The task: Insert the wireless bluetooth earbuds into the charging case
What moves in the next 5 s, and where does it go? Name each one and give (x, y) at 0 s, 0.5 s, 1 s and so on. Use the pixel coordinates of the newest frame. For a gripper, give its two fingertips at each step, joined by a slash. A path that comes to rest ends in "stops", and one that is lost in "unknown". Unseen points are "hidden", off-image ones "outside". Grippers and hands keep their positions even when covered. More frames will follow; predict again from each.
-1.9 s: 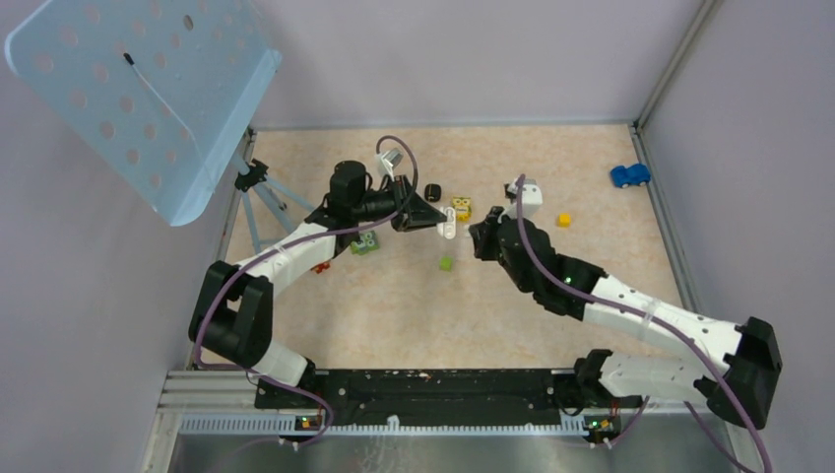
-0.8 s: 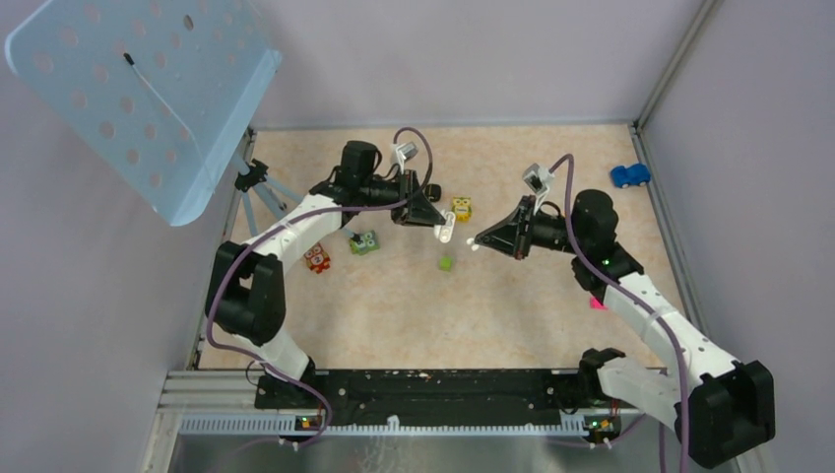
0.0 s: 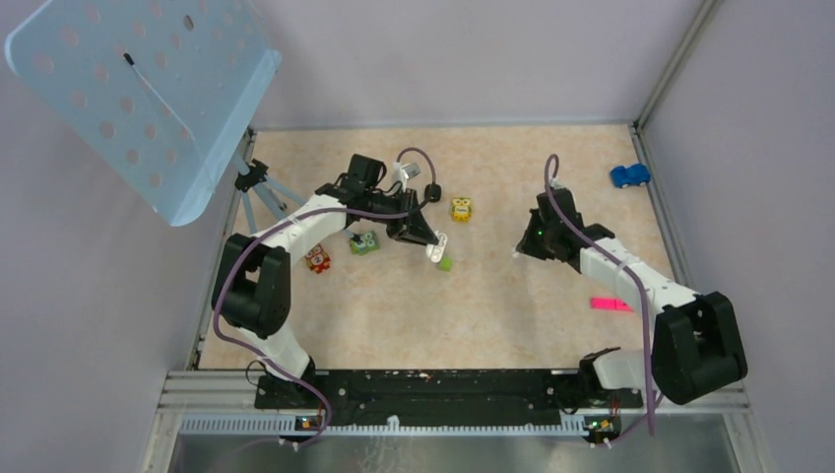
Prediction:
white earbud: (515, 255) (514, 274) hidden (506, 276) (506, 276) (502, 280) (492, 290) hidden hidden hidden hidden
robot's right gripper: (520, 247)/(520, 247) (513, 273)/(523, 281) (495, 268)/(506, 276) (494, 237)/(510, 241) (498, 256)/(516, 258) (492, 275)/(506, 277) (495, 282)/(506, 283) (487, 283)/(497, 279) (478, 294)/(488, 289) (479, 299)/(488, 293) (485, 291)/(493, 287)

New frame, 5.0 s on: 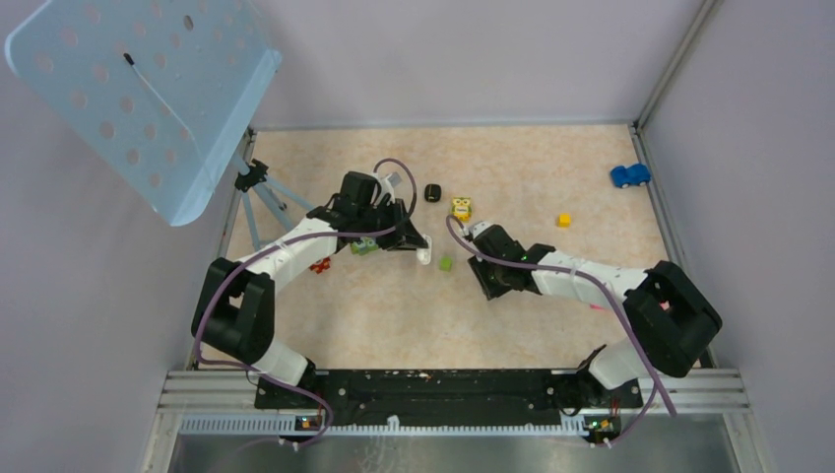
white charging case: (424, 251) (425, 250) (428, 245) (432, 240) (434, 232) (432, 229) (429, 227) (429, 227) (429, 227) (432, 230) (437, 231)
robot's left gripper: (422, 247)/(426, 245) (423, 245)/(427, 244) (424, 245)/(427, 244) (429, 238)/(432, 237) (431, 229)/(433, 228) (430, 226)/(432, 225) (427, 225)/(429, 224) (426, 225)/(429, 224) (426, 225)/(429, 224) (429, 225)/(431, 224) (434, 228)/(436, 227)
robot's right gripper: (486, 289)/(494, 285) (493, 280)/(497, 278) (495, 281)/(496, 280) (475, 247)/(475, 247) (453, 240)/(454, 240) (439, 235)/(439, 235) (436, 235)/(436, 236) (435, 234)/(436, 234) (434, 235)/(440, 237) (438, 233)/(455, 237) (468, 226)/(488, 232)

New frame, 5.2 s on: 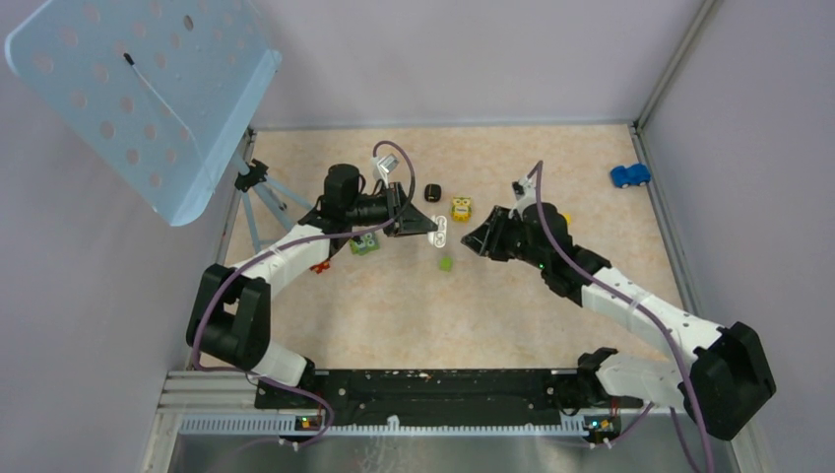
white charging case: (438, 231) (440, 232) (443, 232) (446, 233) (455, 232) (464, 231) (496, 213) (521, 234) (515, 235) stops
white earbud: (440, 238) (441, 238) (444, 239) (446, 239) (455, 238) (464, 238) (496, 218) (519, 239) (514, 240) stops
robot's left gripper: (435, 228)/(436, 227) (435, 228)/(436, 227) (435, 228)/(436, 227) (443, 230)/(444, 228) (459, 236)/(460, 235) (462, 227)/(463, 226) (495, 208)/(497, 207) (517, 232)/(519, 231) (503, 226)/(517, 223) (467, 178)/(487, 185) (453, 218)/(471, 219)
robot's right gripper: (464, 238)/(472, 240) (451, 242)/(458, 242) (446, 243)/(453, 243) (478, 228)/(491, 234) (459, 230)/(469, 236) (482, 235)/(496, 244) (540, 230)/(560, 244) (552, 234)/(574, 248) (551, 234)/(576, 248) (538, 226)/(562, 235) (518, 233)/(522, 234)

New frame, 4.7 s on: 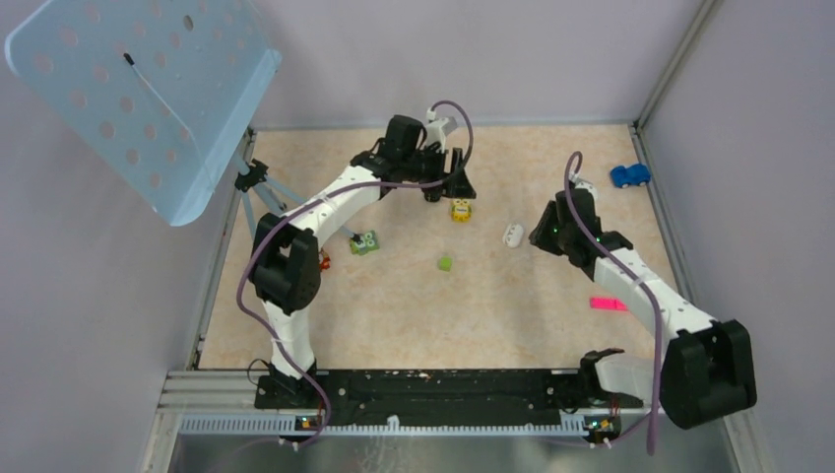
white charging case: (513, 235) (513, 235) (515, 236) (514, 236) (514, 236) (514, 236) (515, 236) (514, 236) (512, 233) (517, 248) (519, 253)
robot's left gripper: (457, 192)/(475, 195) (453, 223)/(469, 224) (450, 229)/(466, 229) stops
robot's right gripper: (532, 236)/(538, 238) (513, 230)/(515, 230) (513, 231)/(513, 231) (518, 219)/(518, 219) (518, 232)/(518, 232) (516, 225)/(529, 229) (514, 235)/(528, 240) (519, 235)/(524, 238) (516, 231)/(521, 234) (517, 250)/(530, 257) (517, 240)/(536, 249)

